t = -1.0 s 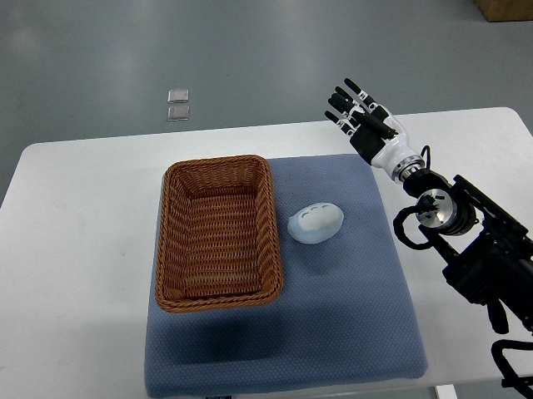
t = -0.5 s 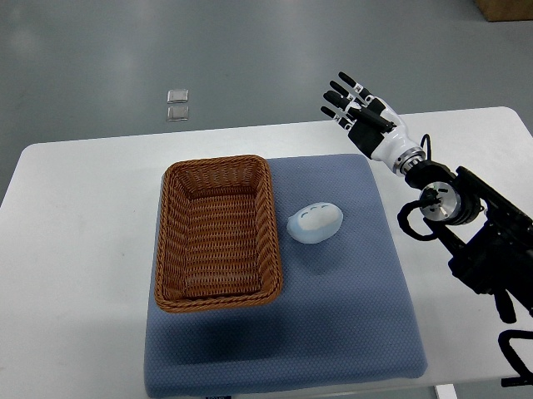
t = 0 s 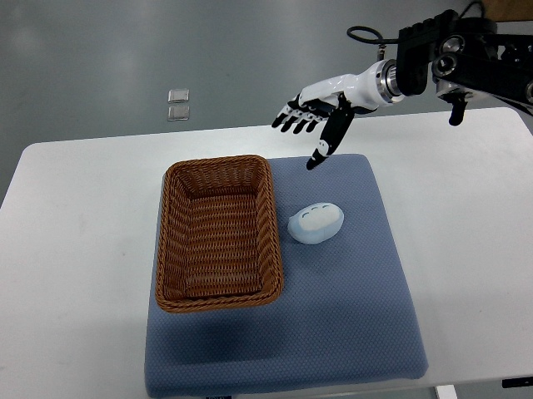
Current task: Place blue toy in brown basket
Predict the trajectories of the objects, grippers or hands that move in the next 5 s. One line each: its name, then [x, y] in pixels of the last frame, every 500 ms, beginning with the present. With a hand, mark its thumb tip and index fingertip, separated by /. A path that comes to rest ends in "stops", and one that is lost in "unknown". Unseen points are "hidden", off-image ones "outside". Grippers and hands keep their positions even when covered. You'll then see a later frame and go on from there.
light blue plush toy: [316, 224] [316, 224] [316, 224] [316, 224] [317, 226] [324, 208] [303, 172] [232, 160] [203, 189] [199, 223] [204, 237]
black and white robot hand: [310, 167]/[274, 126] [300, 219]/[257, 190] [318, 220]/[280, 192] [324, 226]/[289, 198] [318, 235]/[290, 212] [317, 214]/[299, 197] [294, 173]/[278, 157] [222, 160]/[208, 141] [194, 187]/[182, 167] [190, 221]/[180, 202] [199, 238]/[183, 214]

